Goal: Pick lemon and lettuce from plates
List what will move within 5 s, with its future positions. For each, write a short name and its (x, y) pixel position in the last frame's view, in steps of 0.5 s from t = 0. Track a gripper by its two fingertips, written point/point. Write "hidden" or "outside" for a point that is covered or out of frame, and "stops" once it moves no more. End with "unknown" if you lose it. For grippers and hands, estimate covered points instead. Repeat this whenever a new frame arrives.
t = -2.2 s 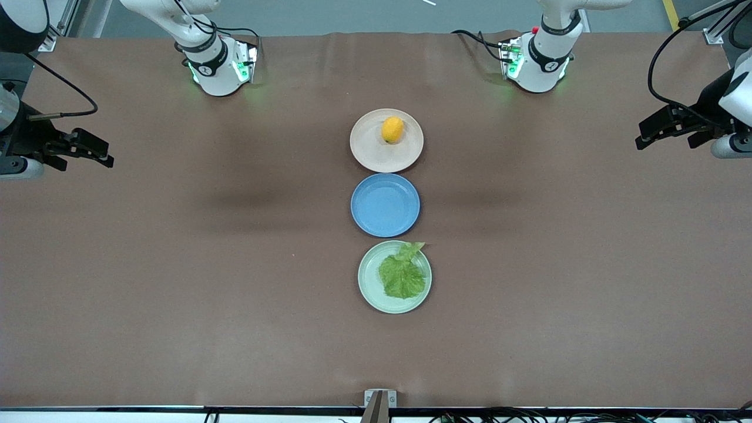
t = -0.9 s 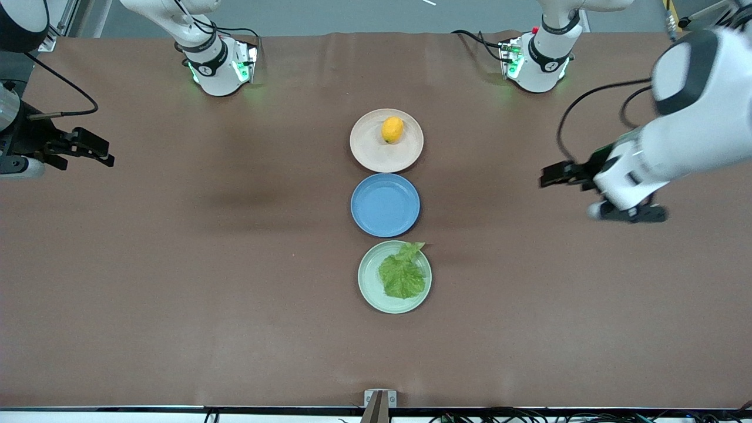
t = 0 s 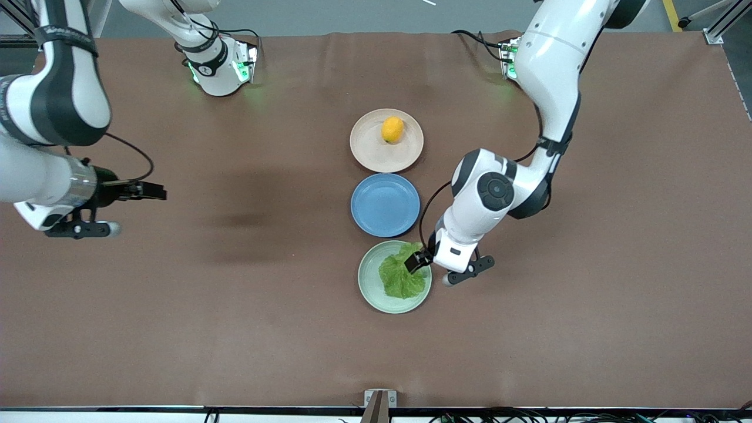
yellow lemon: (392, 129) (392, 129) (392, 129) (392, 130) (392, 130) (390, 132) (368, 149) (295, 192) (248, 216) (222, 225) (217, 224)
green lettuce leaf: (403, 273) (403, 273) (403, 273) (403, 274) (402, 276) (406, 278) (436, 278) (488, 248) (515, 226) (526, 214) (527, 213)
robot's left gripper: (413, 270)/(440, 257) (403, 278)/(428, 263) (401, 275)/(423, 262) (402, 273)/(421, 262) (408, 270)/(413, 267) (405, 275)/(406, 275) (439, 278)/(440, 278) (499, 240)/(500, 240) (521, 220)/(522, 220) (538, 208)/(540, 208) (532, 207)/(550, 210)
robot's right gripper: (130, 195)/(166, 195) (250, 158)/(284, 166) (340, 136)/(370, 146) (372, 131)/(399, 139) (378, 124)/(404, 132) (383, 128)/(399, 133) (363, 148)/(381, 154) (290, 193)/(309, 198) (221, 222)/(241, 224) (213, 226)/(232, 226) (206, 226)/(225, 225)

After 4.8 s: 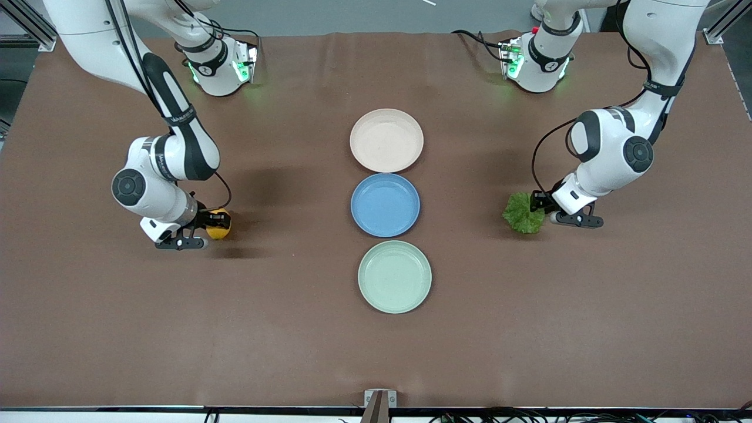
robot's left gripper: (534, 207)/(546, 208) (536, 201)/(566, 206) (583, 177)/(619, 179) (631, 164)/(673, 164) (650, 161)/(697, 159) (667, 166)/(718, 163) (665, 161)/(716, 158) (664, 146)/(714, 144) stops
robot's right gripper: (207, 226)/(226, 225) (201, 225)/(229, 224) (157, 227)/(190, 224) (92, 213)/(133, 209) (79, 211)/(122, 207) (73, 199)/(116, 195) (74, 171)/(117, 168) (74, 160)/(116, 157) (70, 161)/(113, 158) stops

